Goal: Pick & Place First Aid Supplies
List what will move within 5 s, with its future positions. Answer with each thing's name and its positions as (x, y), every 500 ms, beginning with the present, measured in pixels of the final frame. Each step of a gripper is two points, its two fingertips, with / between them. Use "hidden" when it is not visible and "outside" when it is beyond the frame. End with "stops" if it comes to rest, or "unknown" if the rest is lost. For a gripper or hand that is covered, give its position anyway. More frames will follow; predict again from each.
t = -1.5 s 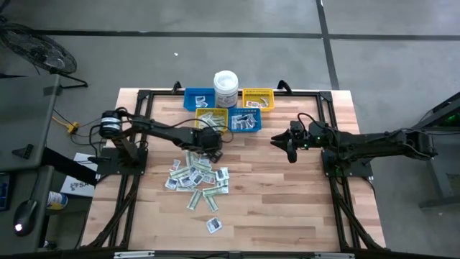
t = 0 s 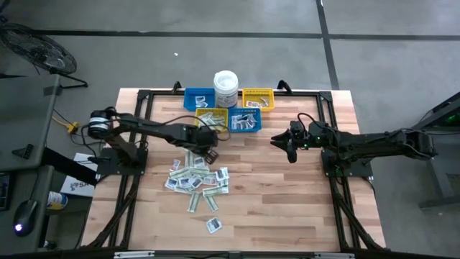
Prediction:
long bandage strip packet: (201, 160) hidden hidden hidden hidden hidden (206, 123) (209, 122) stops
robot's left gripper: (207, 150)/(207, 150) (213, 130)/(213, 130) (215, 124)/(215, 124) (216, 125)/(216, 125) (217, 118)/(217, 118) (217, 118)/(218, 119) (213, 112)/(219, 116) (196, 131)/(199, 138) (187, 144)/(190, 149) (183, 150)/(186, 154) (182, 151)/(186, 154)

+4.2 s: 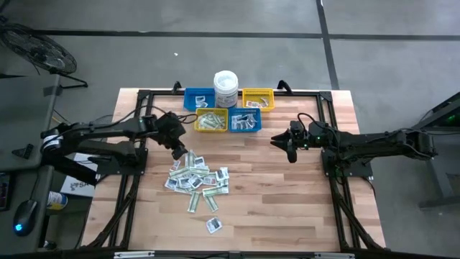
long bandage strip packet: (188, 158) (188, 158) (188, 158) (188, 158) (188, 158) (188, 159) (190, 153) (196, 131) (205, 116) (211, 118) (214, 118)
robot's left gripper: (185, 147)/(187, 152) (181, 150)/(184, 154) (184, 150)/(188, 153) (185, 150)/(189, 153) (187, 151)/(190, 154) (188, 152)/(188, 152) (190, 144)/(190, 144) (193, 118)/(193, 118) (200, 107)/(200, 107) (206, 114)/(206, 114) (209, 113)/(209, 113)

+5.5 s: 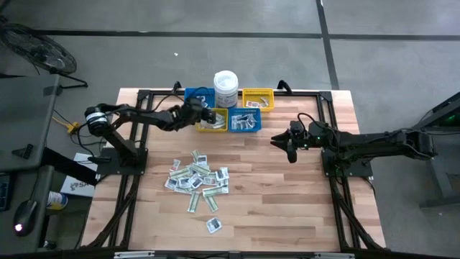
long bandage strip packet: (196, 158) (196, 158) (196, 158) (196, 158) (196, 158) (196, 158) (196, 158) (196, 157) (193, 150) (189, 144) (188, 126)
square blue-and-white wipe packet: (202, 160) (202, 160) (202, 160) (202, 160) (202, 160) (202, 160) (202, 160) (202, 160) (200, 154) (198, 148) (197, 145)
robot's left gripper: (208, 110)/(211, 110) (209, 107)/(212, 108) (192, 128)/(195, 130) (189, 149)/(191, 150) (188, 149)/(192, 152) (191, 150)/(196, 153) (191, 155)/(196, 158) (192, 155)/(194, 156) (193, 152)/(193, 152) (185, 137)/(185, 137) (186, 120)/(186, 120)

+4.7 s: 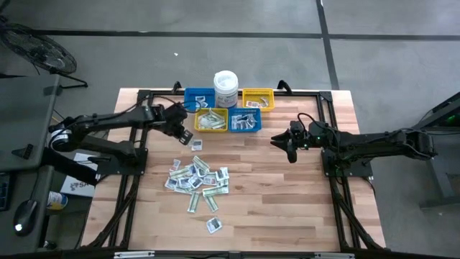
long bandage strip packet: (188, 141) (195, 122) (208, 119) (213, 121) stops
robot's left gripper: (183, 132)/(183, 132) (195, 112)/(195, 112) (207, 110)/(207, 110) (205, 112)/(206, 112) (203, 110)/(208, 113) (190, 126)/(194, 129) (190, 139)/(194, 142) (191, 137)/(196, 139) (192, 141)/(197, 143) stops

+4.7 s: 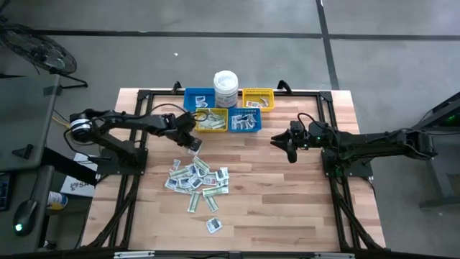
square blue-and-white wipe packet: (195, 149) (202, 142) (211, 132) (220, 121) (226, 113) (227, 113) (228, 113) (230, 114) (235, 114) (247, 114) (249, 117)
robot's left gripper: (193, 145)/(193, 145) (199, 138)/(199, 138) (214, 124)/(214, 124) (218, 114)/(218, 114) (224, 108)/(224, 108) (224, 108)/(224, 108) (224, 110)/(224, 110) (225, 111)/(225, 111) (220, 108)/(224, 113) (208, 109)/(213, 115) (204, 113)/(209, 118)
robot's right gripper: (270, 143)/(271, 139) (270, 143)/(271, 139) (270, 137)/(271, 134) (267, 134)/(268, 127) (240, 123)/(244, 113) (224, 121)/(229, 112) (228, 118)/(229, 115) (229, 118)/(229, 117) (235, 117)/(235, 117) (250, 118)/(250, 118) (249, 121)/(249, 121)

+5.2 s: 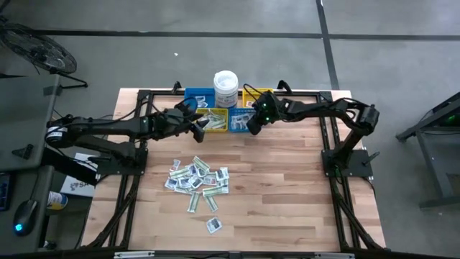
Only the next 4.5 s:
small white ointment sachet: (176, 165) (176, 165) (176, 165) (176, 165) (176, 165) (176, 165) (176, 165) (173, 164) (198, 133) (215, 117)
robot's left gripper: (203, 115)/(209, 120) (203, 121)/(208, 126) (198, 134)/(202, 140) (180, 142)/(186, 146) (168, 155)/(175, 157) (170, 158)/(177, 160) (171, 163)/(175, 164) (172, 163)/(172, 163) (200, 131)/(200, 131) (216, 110)/(216, 110)
robot's right gripper: (248, 122)/(249, 121) (247, 119)/(250, 117) (247, 118)/(249, 114) (242, 135)/(243, 131) (241, 133)/(244, 128) (242, 133)/(244, 128) (242, 133)/(244, 128) (243, 134)/(245, 129) (238, 135)/(239, 130) (231, 123)/(234, 117)

